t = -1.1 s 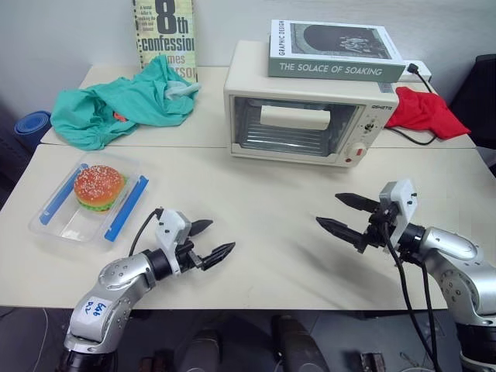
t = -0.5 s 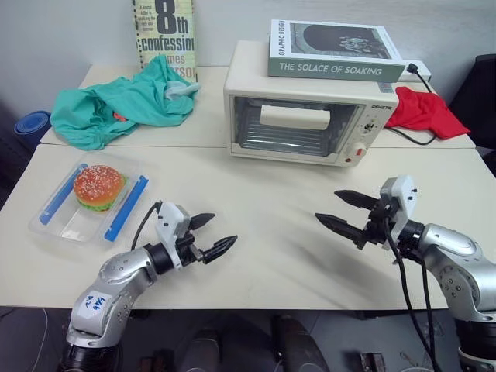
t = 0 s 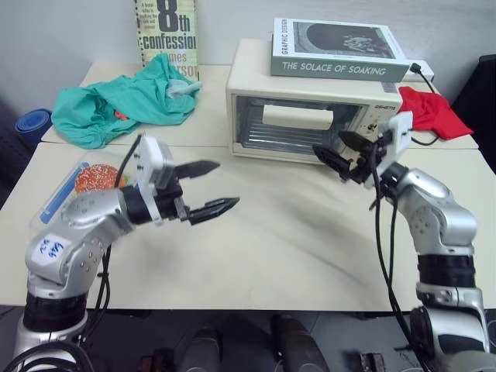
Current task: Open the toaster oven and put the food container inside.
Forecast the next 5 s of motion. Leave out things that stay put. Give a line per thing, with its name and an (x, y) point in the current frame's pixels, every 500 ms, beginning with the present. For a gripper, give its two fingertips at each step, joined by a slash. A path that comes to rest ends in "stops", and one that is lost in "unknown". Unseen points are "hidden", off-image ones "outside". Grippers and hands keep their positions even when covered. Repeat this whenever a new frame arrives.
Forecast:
glass toaster oven door with white handle: (294, 128) (284, 132) (279, 146) (280, 161) (284, 171) (282, 178) (281, 183) stops
clear food container with blue clips: (88, 201) (80, 205) (77, 208) (79, 206) (84, 202) (87, 200) (87, 200) (91, 197) (95, 193) (98, 190) (129, 174)
toy sesame hamburger: (99, 188) (91, 191) (88, 194) (90, 192) (95, 188) (97, 188) (98, 188) (102, 184) (106, 180) (109, 176) (142, 163)
left gripper: (220, 164)/(240, 198) (225, 127)/(247, 163) (228, 105)/(245, 129) (237, 126)/(240, 133) (243, 163)/(248, 167) (188, 192)/(203, 200) (121, 219)/(149, 233) (43, 240)/(82, 245) (58, 230)/(83, 234) (74, 219)/(85, 223) (107, 197)/(110, 200)
right gripper: (338, 133)/(312, 146) (320, 126)/(297, 143) (314, 146)/(289, 164) (317, 176)/(291, 193) (332, 203)/(308, 222) (313, 193)/(298, 220) (289, 174)/(284, 206) (273, 160)/(274, 196) (276, 162)/(276, 197) (279, 164)/(277, 197) (299, 168)/(293, 200)

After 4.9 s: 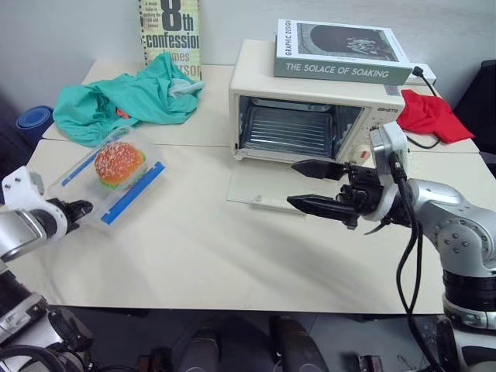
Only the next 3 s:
clear food container with blue clips: (108, 177) (212, 162) (274, 161) (274, 169) (277, 171) (284, 145) (289, 125)
toy sesame hamburger: (120, 164) (226, 156) (286, 158) (285, 167) (288, 169) (296, 142) (300, 120)
left gripper: (91, 204)/(93, 208) (178, 173)/(180, 176) (242, 155)/(243, 159) (248, 164)/(250, 168) (237, 199)/(239, 203) (247, 170)/(248, 173) (252, 144)/(254, 147)
right gripper: (291, 166)/(286, 198) (328, 177)/(314, 207) (349, 184)/(329, 210) (344, 190)/(326, 210) (310, 205)/(305, 211) (301, 169)/(299, 172) (305, 145)/(303, 148)

